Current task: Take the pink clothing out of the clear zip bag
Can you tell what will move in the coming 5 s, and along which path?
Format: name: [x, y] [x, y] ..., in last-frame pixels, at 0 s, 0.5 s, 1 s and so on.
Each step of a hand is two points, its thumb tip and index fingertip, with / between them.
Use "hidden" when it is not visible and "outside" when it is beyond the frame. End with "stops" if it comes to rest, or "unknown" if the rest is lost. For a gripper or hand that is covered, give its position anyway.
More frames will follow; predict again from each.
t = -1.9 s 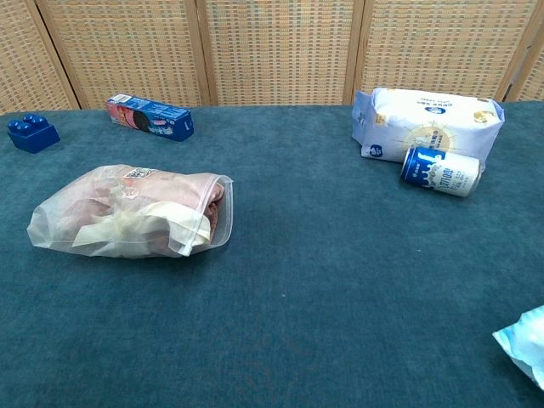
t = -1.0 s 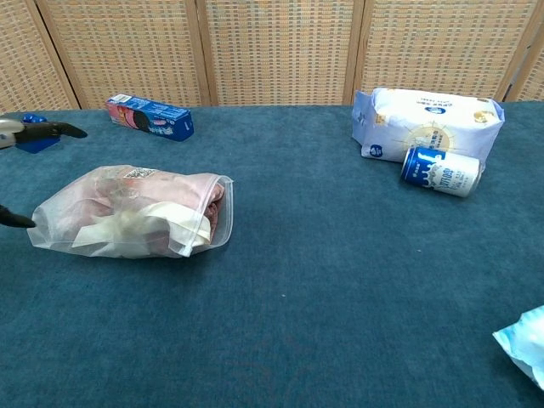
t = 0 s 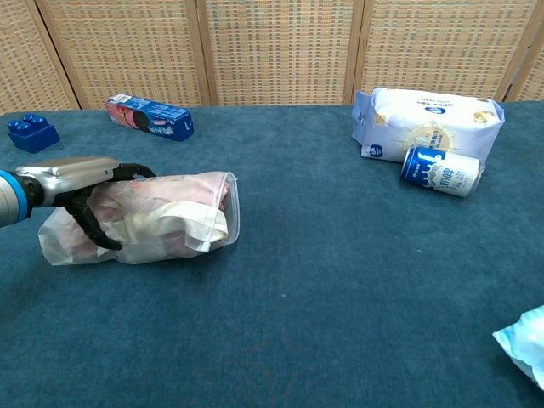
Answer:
clear zip bag: [141, 218] [148, 195] [187, 131] [274, 85] [311, 62] [344, 56] [349, 58] [348, 57] [348, 57] [343, 66] [321, 100]
pink floral clothing: [146, 217] [152, 193] [189, 128] [276, 82] [312, 60] [343, 55] [348, 56] [348, 55] [347, 55] [342, 64] [323, 96]
left robot hand: [121, 247]/[156, 180] [138, 215]/[148, 166] [177, 167]/[171, 105] [258, 126]/[238, 61] [295, 100]/[272, 31] [325, 93]/[301, 23] [327, 97]/[303, 26] [324, 95]/[301, 24] [318, 94]/[298, 23] [300, 108]/[291, 27] [246, 148]/[262, 51]
right robot hand: outside outside outside outside outside outside [450, 14]/[434, 0] [447, 18]/[430, 0] [440, 19]/[423, 0] [418, 21]/[403, 0] [375, 63]/[366, 24]

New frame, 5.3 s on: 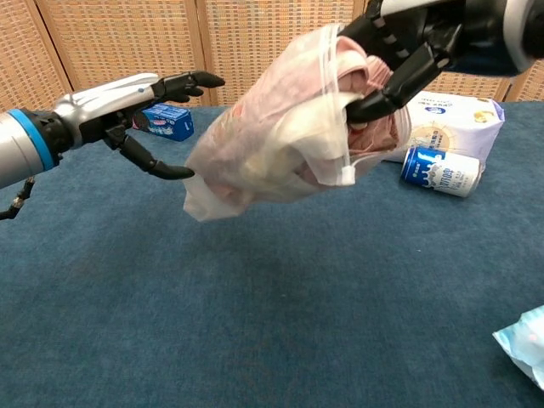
clear zip bag: [294, 131] [324, 238] [334, 234] [338, 233] [343, 229] [340, 221] [306, 212] [177, 199] [75, 165] stops
pink floral clothing: [299, 127] [327, 232] [338, 228] [341, 227] [346, 223] [345, 214] [341, 200] [358, 178] [404, 195] [416, 209] [412, 218]
left robot hand: [194, 173]/[224, 82] [134, 229]/[181, 149] [186, 256]/[241, 189] [229, 269]/[276, 214] [251, 267]/[282, 225] [247, 254]/[271, 221] [213, 232]/[235, 203] [125, 187]/[143, 167] outside outside outside
right robot hand: [347, 114]/[342, 61] [382, 181]/[354, 139] [400, 177]/[372, 135] [405, 177]/[378, 135] [407, 173]/[382, 131] [409, 169]/[386, 125] [408, 160]/[391, 116] [416, 132]/[408, 90] [466, 108]/[455, 59] [517, 109]/[489, 21] outside

